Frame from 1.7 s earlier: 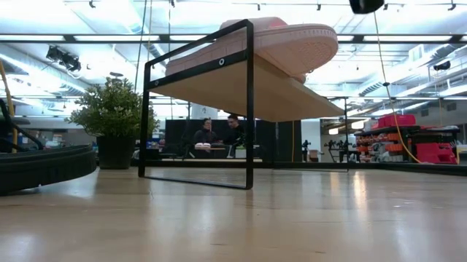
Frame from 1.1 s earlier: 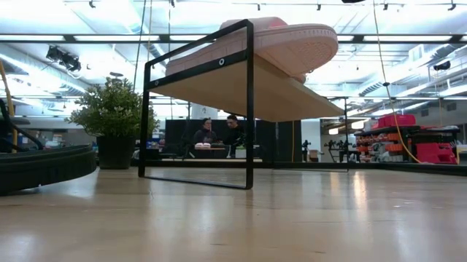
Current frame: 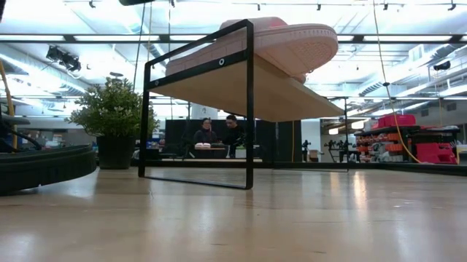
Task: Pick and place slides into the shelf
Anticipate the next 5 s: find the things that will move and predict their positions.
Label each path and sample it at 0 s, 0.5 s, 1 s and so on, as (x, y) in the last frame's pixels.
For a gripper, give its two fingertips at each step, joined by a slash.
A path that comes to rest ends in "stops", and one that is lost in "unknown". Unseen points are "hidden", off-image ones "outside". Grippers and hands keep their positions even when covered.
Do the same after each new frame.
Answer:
black slide sandal: (35, 167) (35, 167) (35, 167) (35, 167) (35, 167) (35, 167) (33, 163) (29, 149) (27, 120) hidden hidden
robot's right gripper: outside outside outside outside outside outside outside outside/(261, 0) outside outside outside

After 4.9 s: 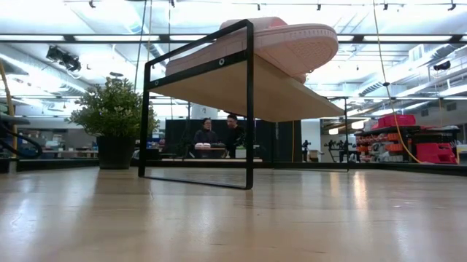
black slide sandal: hidden hidden hidden (274, 23) (306, 52) (313, 63) (319, 74) (320, 79) (319, 79) (315, 81) (315, 83)
robot's left gripper: outside outside outside outside (302, 26)/(303, 25) (308, 42)/(308, 41) (312, 46)/(313, 45) (312, 54)/(313, 53) (312, 55)/(312, 54) (307, 59)/(308, 58) (307, 64)/(308, 62)

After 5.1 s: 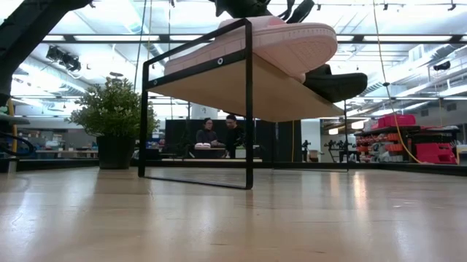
robot's left gripper: (306, 64)/(307, 63) (307, 64)/(309, 62) (308, 63)/(310, 61) (309, 60)/(314, 55) (306, 63)/(314, 54) (302, 66)/(314, 54) (298, 69)/(310, 56) (291, 65)/(305, 49) (283, 36)/(294, 22) outside outside

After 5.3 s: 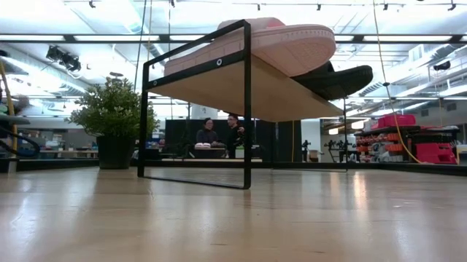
robot's left gripper: outside outside outside outside outside outside (116, 4)/(116, 4) (118, 13)/(118, 13) (126, 59)/(126, 59) (125, 74)/(125, 73) (127, 78)/(126, 75)

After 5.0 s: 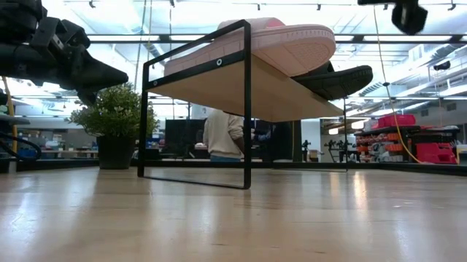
robot's right gripper: outside (383, 5)/(383, 5) (376, 26)/(376, 26) (372, 17)/(372, 17) (372, 16)/(372, 16) (377, 17)/(377, 17) (384, 30)/(384, 30) (381, 36)/(381, 36) (381, 39)/(380, 40) stops

